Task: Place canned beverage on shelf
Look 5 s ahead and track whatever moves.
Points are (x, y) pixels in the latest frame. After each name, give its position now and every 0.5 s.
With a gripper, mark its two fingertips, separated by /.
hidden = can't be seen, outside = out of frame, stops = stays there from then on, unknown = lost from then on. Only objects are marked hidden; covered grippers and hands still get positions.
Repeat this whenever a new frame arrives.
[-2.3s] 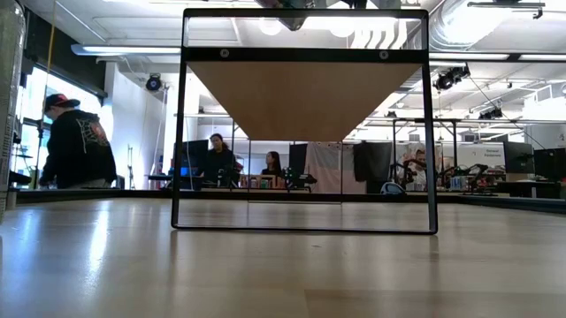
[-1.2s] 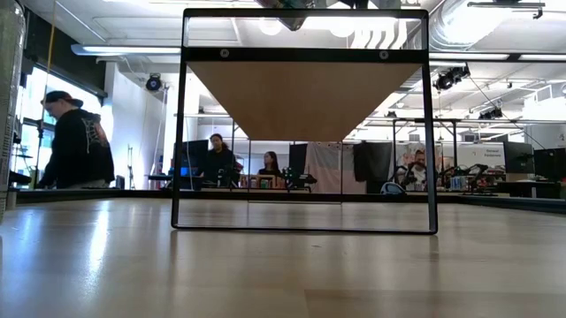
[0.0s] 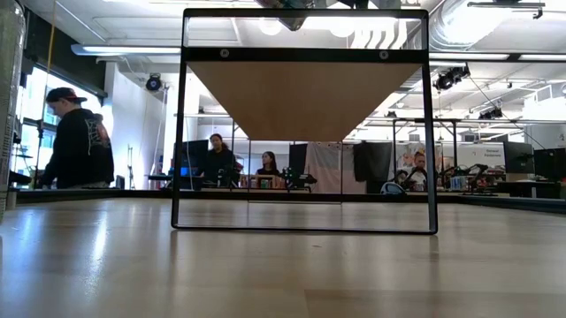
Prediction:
patterned beverage can: (285, 2) (285, 2) (285, 2) (286, 3) (290, 10) (294, 16) (294, 19) stops
robot's left gripper: outside outside outside outside outside (275, 2)/outside (281, 8)/outside stops
robot's right gripper: outside outside outside outside/(316, 2) outside/(315, 2) outside/(309, 15) (301, 17)/(307, 38) (285, 18)/(291, 41) stops

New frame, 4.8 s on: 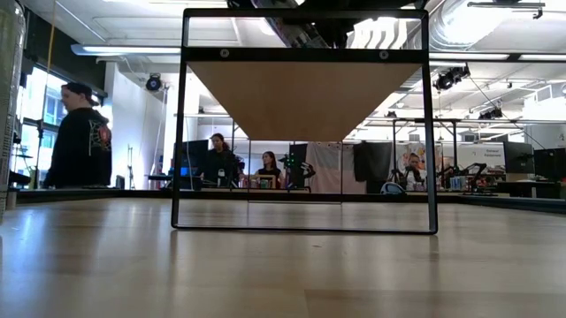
patterned beverage can: (291, 21) (295, 23) (309, 25) (322, 28) (322, 33) (297, 33) (272, 46) (266, 57) stops
robot's left gripper: (280, 12)/(283, 1) (277, 16)/(282, 5) (264, 3)/outside outside outside outside outside (234, 28)/outside (234, 36)/(243, 13) (234, 37)/(237, 33) (248, 48)/(248, 48)
robot's right gripper: (287, 22)/(291, 39) (287, 23)/(291, 40) (289, 23)/(293, 39) (330, 35)/(331, 51) (324, 17)/(327, 40) (284, 26)/(289, 50) (267, 54)/(275, 75) (265, 69)/(275, 88) stops

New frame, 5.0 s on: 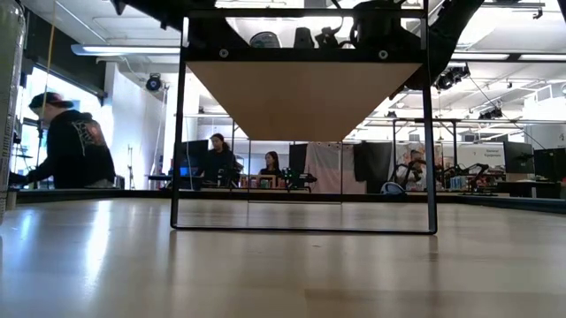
robot's left gripper: (248, 48)/(248, 48) (251, 51)/(251, 51) (257, 58)/(257, 58) (258, 56)/(258, 56) (258, 57)/(258, 57) (258, 56)/(258, 56) (251, 48)/(251, 48) (245, 51)/(245, 51) (244, 49)/(244, 49) (239, 39)/(239, 39) (239, 39)/(239, 38)
robot's right gripper: (265, 72)/(275, 91) (264, 73)/(274, 92) (264, 75)/(273, 93) (263, 76)/(273, 92) (264, 77)/(273, 92) (262, 81)/(274, 98) (264, 76)/(278, 94) (268, 75)/(284, 94) (294, 68)/(305, 87) (335, 56)/(340, 77) (353, 52)/(357, 74)

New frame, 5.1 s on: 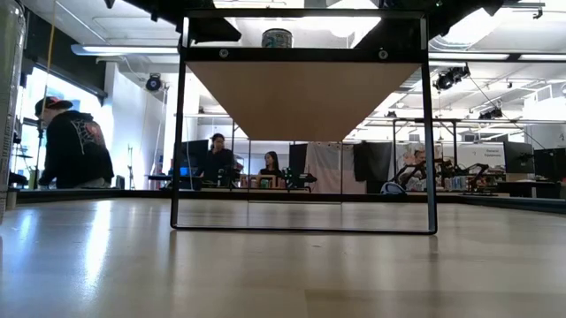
robot's left gripper: (239, 39)/(239, 38) (239, 39)/(239, 38) (239, 39)/(239, 38) (239, 39)/(239, 38) (239, 38)/(239, 38) outside outside stops
robot's right gripper: (354, 52)/(357, 75) (353, 52)/(358, 76) (351, 48)/(360, 79) (349, 46)/(362, 82) (350, 47)/(361, 81) (344, 35)/(345, 44) (308, 62)/(308, 62) (294, 81)/(294, 81) (288, 83)/(288, 83) (287, 82)/(287, 82) (279, 72)/(279, 72)

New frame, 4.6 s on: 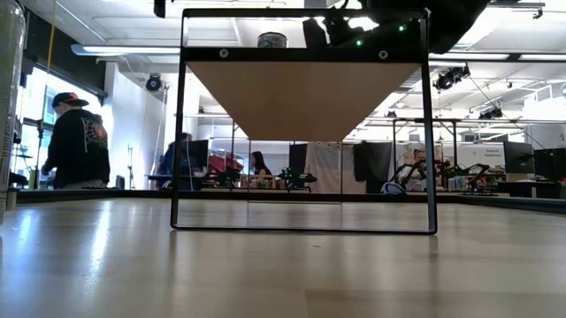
robot's right gripper: (286, 80)/(286, 80) (270, 72)/(270, 72) (270, 88)/(270, 88) (277, 97)/(277, 97) (281, 98)/(281, 98) (275, 91)/(275, 91) (268, 80)/(268, 80) (288, 50)/(288, 50) (340, 23)/(340, 23) (338, 21)/(338, 21) (334, 12)/(334, 12)

